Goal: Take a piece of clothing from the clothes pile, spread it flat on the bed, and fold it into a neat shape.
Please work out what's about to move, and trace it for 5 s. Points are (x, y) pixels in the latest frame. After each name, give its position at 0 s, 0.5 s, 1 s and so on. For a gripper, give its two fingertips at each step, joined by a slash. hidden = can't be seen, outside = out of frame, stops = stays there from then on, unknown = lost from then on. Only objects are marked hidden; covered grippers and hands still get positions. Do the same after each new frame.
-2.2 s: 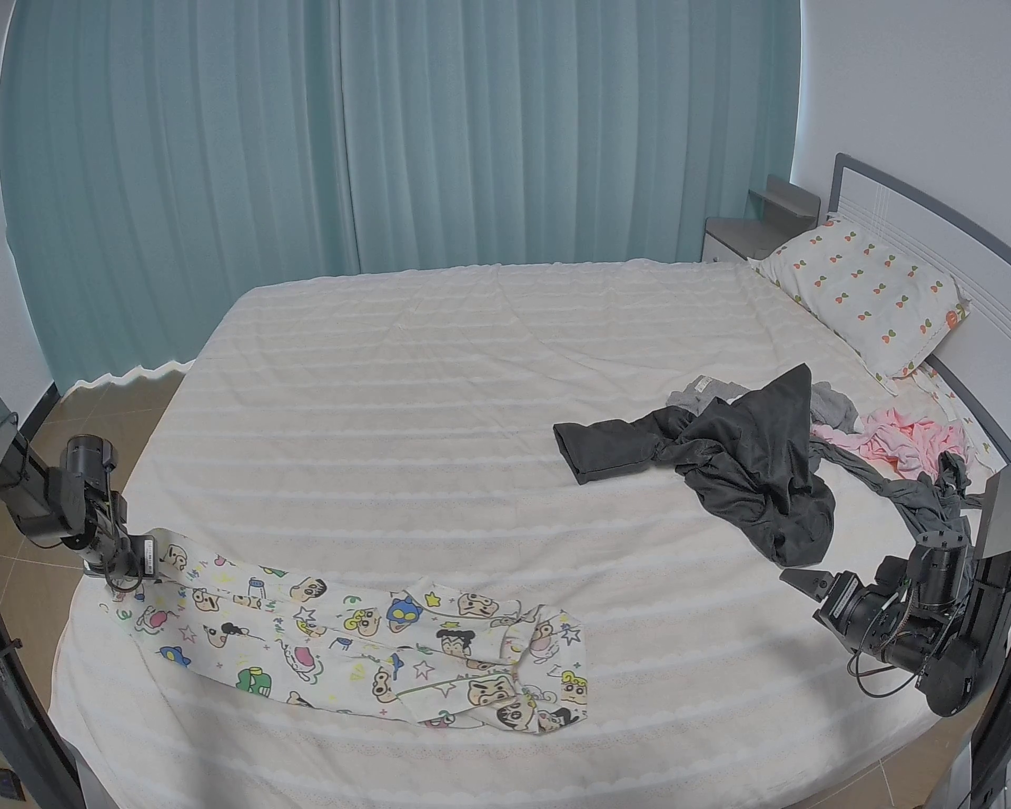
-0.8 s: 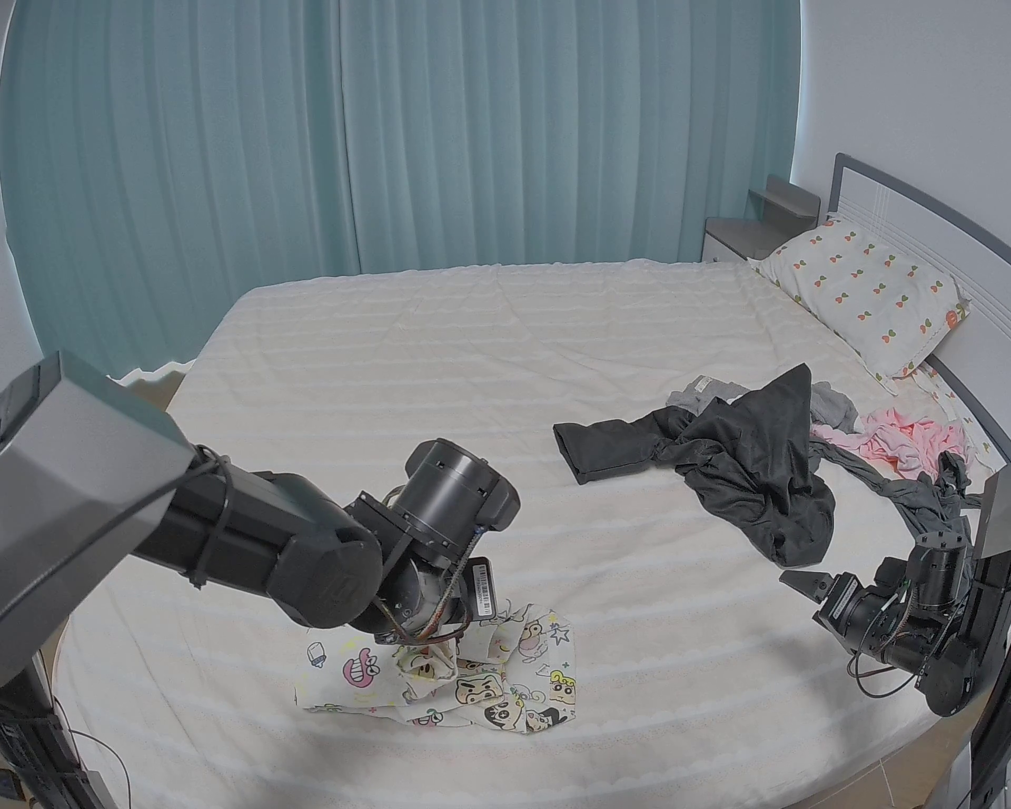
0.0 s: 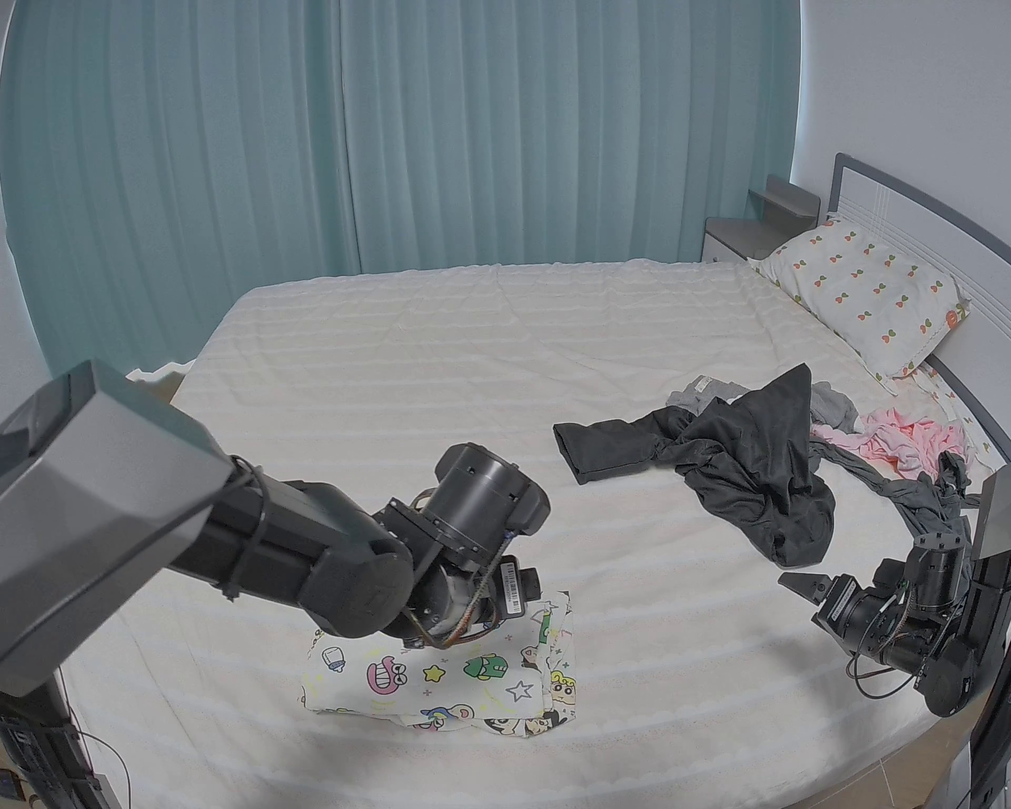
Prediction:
white cartoon-print pants: (442, 656) (442, 656) (446, 656) (462, 652) (466, 634) (469, 622) (482, 619) (527, 624) (572, 629) stops
robot's left gripper: (423, 604)/(518, 590) (386, 625)/(471, 596) (365, 630)/(427, 590) (365, 657)/(426, 621) (366, 663)/(427, 628) (363, 658)/(421, 618) (354, 639)/(405, 594) (346, 639)/(395, 593) (347, 642)/(396, 597) stops
robot's right gripper: (782, 579)/(815, 616) (774, 586)/(808, 622) (686, 602)/(729, 628) (676, 607)/(722, 633) (671, 613)/(717, 637) (668, 615)/(715, 639) (658, 611)/(706, 634) (622, 617)/(673, 635) (621, 639)/(667, 649) (673, 660)/(675, 660) (692, 679)/(694, 679)

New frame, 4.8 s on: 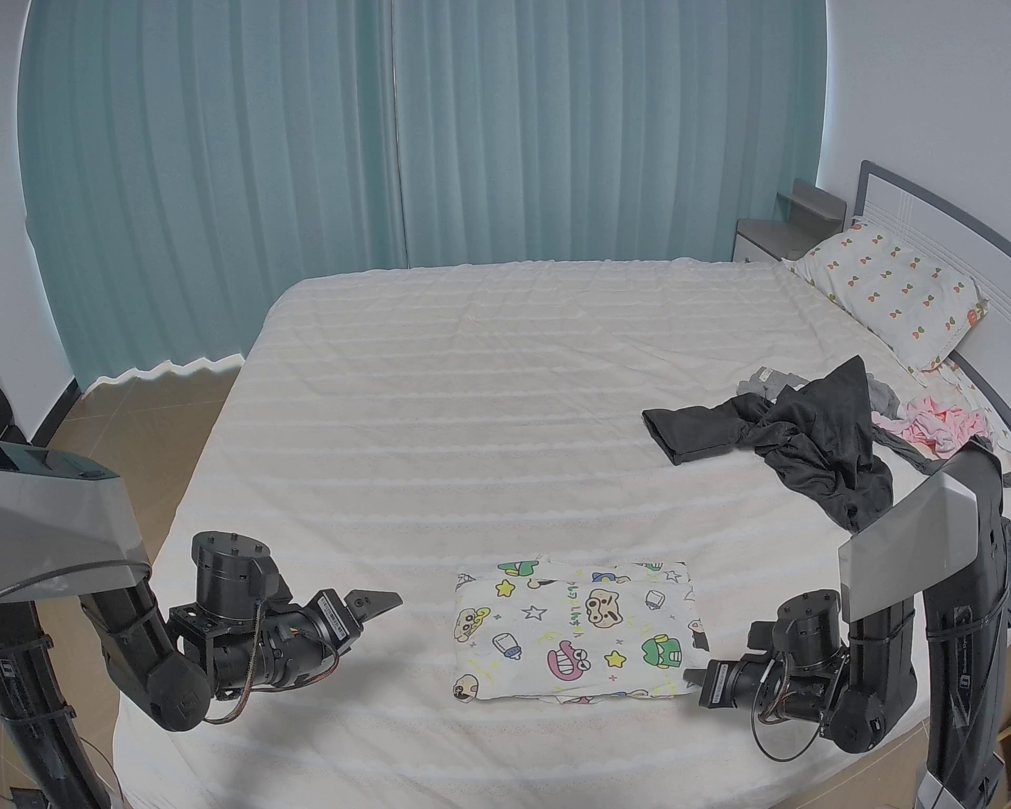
robot's left gripper: (347, 647)/(397, 602) (348, 647)/(397, 603) (349, 648)/(398, 604) (350, 652)/(400, 609) (351, 655)/(401, 612) (351, 652)/(401, 610) (368, 638)/(423, 604) (401, 630)/(466, 617) (451, 627)/(519, 619) (496, 628)/(500, 628) (496, 624)/(500, 623)
robot's right gripper: (689, 674)/(691, 674) (691, 678)/(699, 678) (686, 587)/(738, 594) (641, 579)/(691, 591) (663, 587)/(666, 587) (683, 573)/(686, 574) (675, 588)/(725, 602) (653, 622)/(706, 630) (627, 625)/(681, 629) (649, 612)/(653, 613) (666, 601)/(670, 603)

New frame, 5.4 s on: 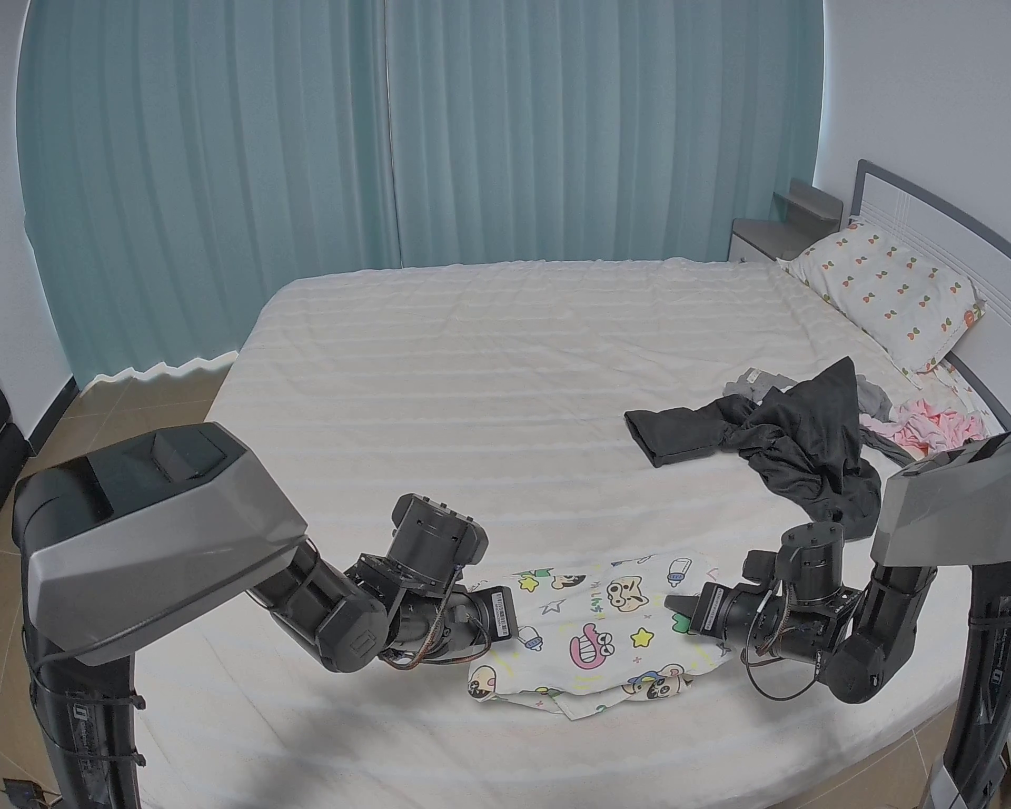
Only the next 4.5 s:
white cartoon-print pants: (599, 634) (599, 641) (600, 648) (600, 653) stops
robot's left gripper: (494, 621)/(498, 620) (495, 622)/(499, 621) (493, 629)/(497, 628) (443, 653)/(518, 638) (391, 627)/(466, 608) (288, 561)/(369, 532) (119, 536)/(194, 500) outside outside/(6, 634) (54, 675)/(127, 719)
robot's right gripper: (674, 596)/(678, 598) (685, 593)/(689, 594) (681, 603)/(685, 605) (656, 622)/(707, 633) (721, 607)/(772, 619) (803, 547)/(852, 560) (888, 589)/(934, 587) (968, 632)/outside (952, 677)/(1006, 640) (946, 686)/(1000, 645)

